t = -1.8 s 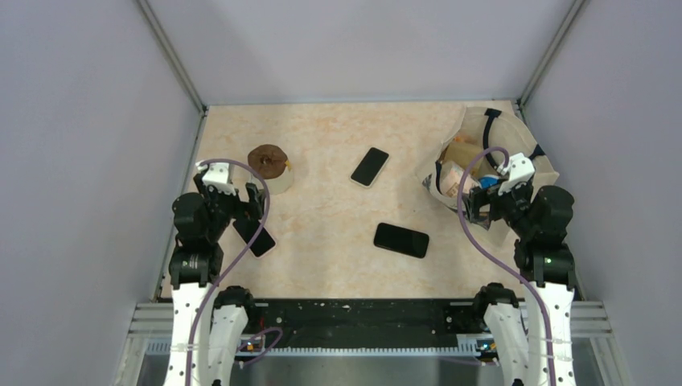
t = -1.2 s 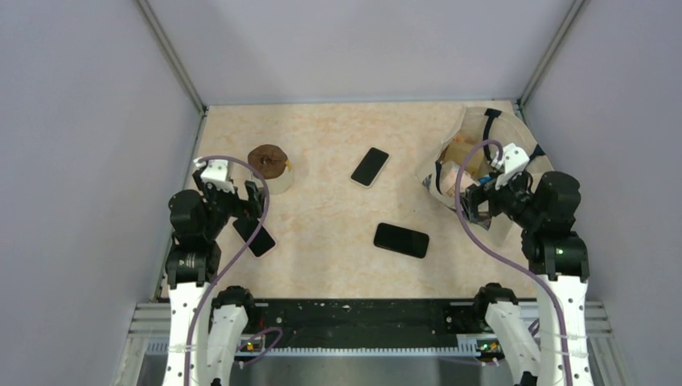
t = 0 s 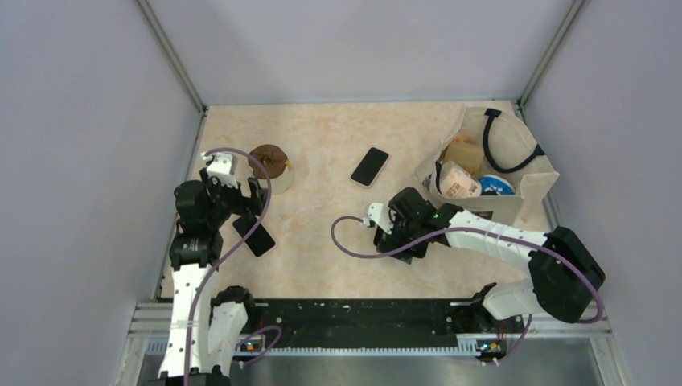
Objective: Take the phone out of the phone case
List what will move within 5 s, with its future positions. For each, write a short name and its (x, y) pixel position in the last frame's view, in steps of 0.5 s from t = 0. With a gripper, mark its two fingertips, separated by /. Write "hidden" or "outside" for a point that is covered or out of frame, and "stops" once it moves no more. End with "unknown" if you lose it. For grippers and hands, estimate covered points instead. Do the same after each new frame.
black phone in black case: (402, 240) (402, 240) (402, 240) (398, 234) (387, 226) (376, 217) (365, 209) (362, 207) (359, 205) (349, 203) (339, 202)
robot's left gripper: (238, 183)/(268, 189) (239, 183)/(269, 189) (240, 183)/(270, 190) (240, 184)/(270, 190) (255, 183)/(280, 189) (295, 189)/(313, 196) (332, 200)/(344, 201) (350, 201)/(354, 200) (353, 197)/(355, 197) (333, 193)/(334, 195) (327, 197)/(328, 200)
robot's right gripper: (395, 255)/(403, 225) (401, 252)/(408, 222) (403, 253)/(409, 225) (400, 244)/(404, 226) (396, 243)/(402, 224) (379, 235)/(385, 216) (365, 221)/(372, 201) (361, 217)/(368, 196) (361, 218)/(372, 189) (364, 204)/(376, 176) (357, 215)/(359, 191)

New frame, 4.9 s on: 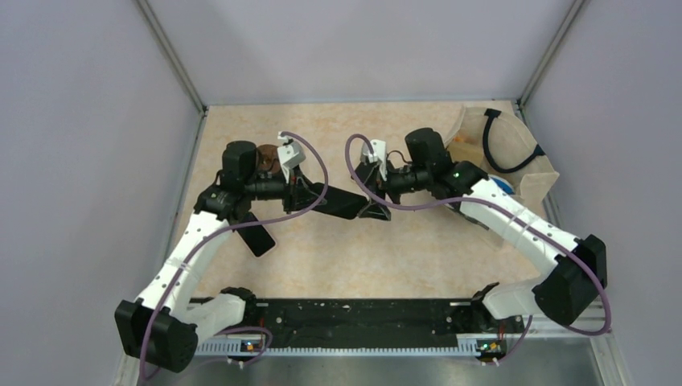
black phone in black case: (339, 202) (341, 204) (343, 208) (346, 210) (348, 212) (352, 212) (357, 214) (361, 215) (363, 215) (359, 212) (357, 207)
robot's left gripper: (326, 196)/(327, 199) (333, 198)/(333, 201) (333, 192)/(337, 207) (337, 190)/(340, 196) (343, 195)/(344, 197) (346, 198)/(346, 199) (349, 201)/(349, 200) (352, 205)/(353, 203) (356, 205)/(357, 202) (342, 187)/(345, 188) (312, 201)/(315, 217)
robot's right gripper: (358, 214)/(362, 189) (352, 216)/(351, 207) (354, 217)/(353, 215) (356, 215)/(356, 213) (361, 219)/(361, 216) (365, 218)/(365, 216) (369, 219)/(369, 216) (373, 221)/(374, 218) (376, 221)/(376, 219) (371, 222)/(371, 220) (371, 214)/(371, 211)

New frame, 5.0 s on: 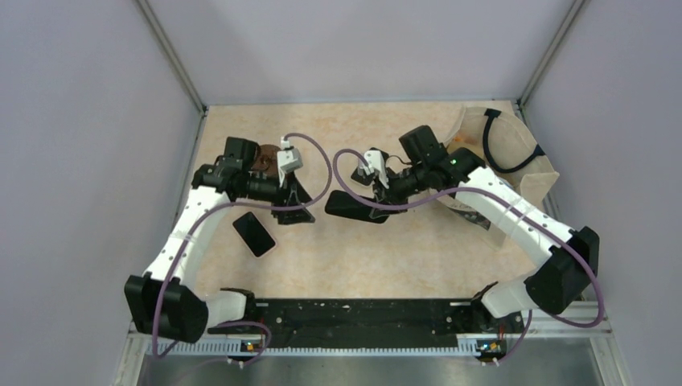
robot's left gripper: (312, 201)/(315, 218) (329, 209)/(330, 224) (333, 215)/(333, 224) (332, 222)/(332, 226) (333, 230)/(331, 236) (335, 228)/(333, 233) (334, 227)/(333, 231) (318, 205)/(320, 230) (331, 185)/(337, 200) (341, 187)/(342, 189) (346, 193)/(347, 193)
robot's right gripper: (371, 214)/(371, 211) (364, 217)/(364, 215) (364, 217)/(364, 215) (364, 218)/(363, 216) (366, 226)/(366, 224) (371, 230)/(370, 228) (372, 227)/(372, 225) (366, 216)/(366, 214) (366, 215)/(366, 213) (366, 215)/(366, 213) (372, 218)/(372, 216)

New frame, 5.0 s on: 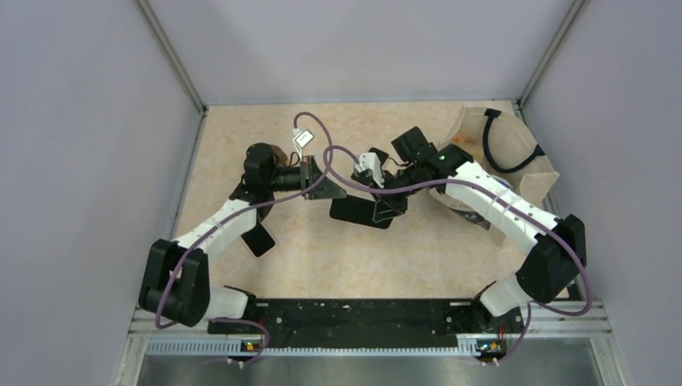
black phone in black case: (361, 211) (360, 208) (355, 204) (355, 200) (355, 197) (354, 196) (350, 185) (345, 175) (347, 191) (349, 198) (350, 202)
robot's left gripper: (347, 193)/(347, 193) (354, 194)/(354, 193) (342, 190)/(345, 190) (325, 200)/(328, 221) (339, 189)/(342, 212) (350, 197)/(351, 200) (340, 178)/(341, 180) (341, 177)/(341, 180) (339, 170)/(342, 193) (341, 194)/(341, 215) (344, 210)/(344, 213)
robot's right gripper: (373, 218)/(373, 216) (373, 216)/(373, 214) (368, 210)/(368, 208) (371, 206)/(371, 204) (367, 206)/(367, 204) (366, 208)/(366, 203) (368, 194)/(370, 176) (363, 179)/(363, 178) (365, 193)/(364, 191) (364, 200)/(364, 198) (367, 201)/(367, 199)

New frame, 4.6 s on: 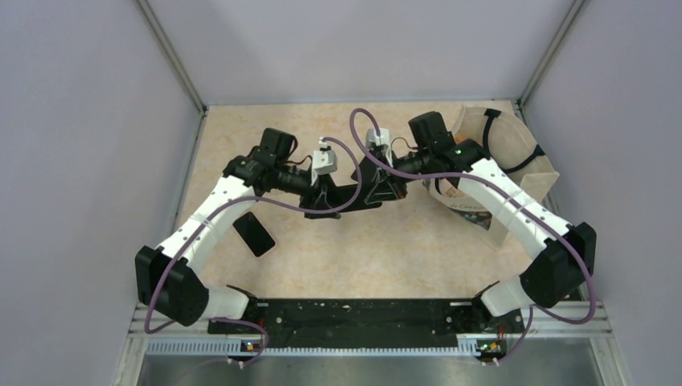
black phone in black case: (350, 198) (350, 203) (351, 207) (351, 207) (350, 209) (350, 212) (350, 214) (359, 226) (350, 215) (342, 203) (345, 199)
robot's left gripper: (341, 197)/(341, 216) (345, 210)/(345, 213) (343, 216)/(343, 219) (344, 215)/(344, 219) (342, 219)/(343, 222) (341, 219)/(342, 222) (339, 219)/(340, 222) (346, 225)/(346, 229) (342, 224)/(342, 228) (331, 208)/(332, 212) (344, 201)/(344, 204)
robot's right gripper: (365, 200)/(365, 198) (366, 204)/(367, 197) (366, 201)/(366, 184) (363, 197)/(362, 193) (363, 201)/(362, 199) (365, 205)/(364, 203) (364, 206)/(363, 204) (361, 208)/(361, 207) (365, 187)/(364, 181) (380, 192)/(383, 162) (376, 202)/(375, 178)

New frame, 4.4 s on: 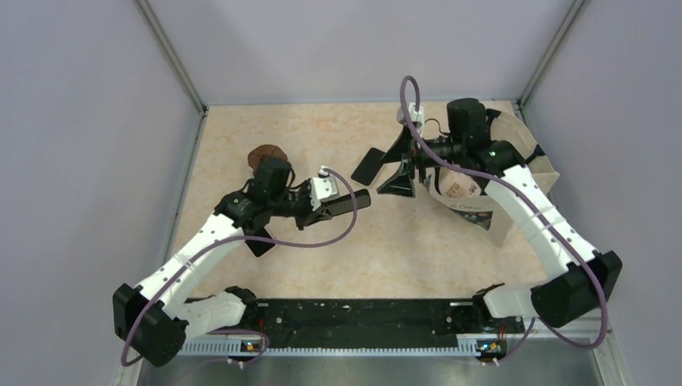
black phone in black case: (341, 205) (344, 200) (347, 195) (351, 190) (351, 192) (351, 202) (350, 213) (350, 221) (351, 230) (351, 251) (344, 240)
robot's left gripper: (331, 213)/(332, 216) (342, 201)/(343, 204) (345, 203)/(346, 206) (346, 204)/(347, 207) (347, 205)/(347, 209) (343, 218)/(343, 221) (343, 228)/(341, 232) (344, 234)/(342, 239) (343, 241)/(340, 246) (341, 259)/(339, 263) (337, 246)/(336, 250)
robot's right gripper: (377, 189)/(380, 161) (378, 201)/(379, 173) (373, 202)/(371, 186) (369, 202)/(368, 196) (369, 202)/(368, 200) (367, 217)/(367, 214) (370, 230)/(368, 226) (373, 238)/(370, 233) (374, 247)/(371, 243) (369, 240)/(368, 240) (371, 235)/(366, 224)

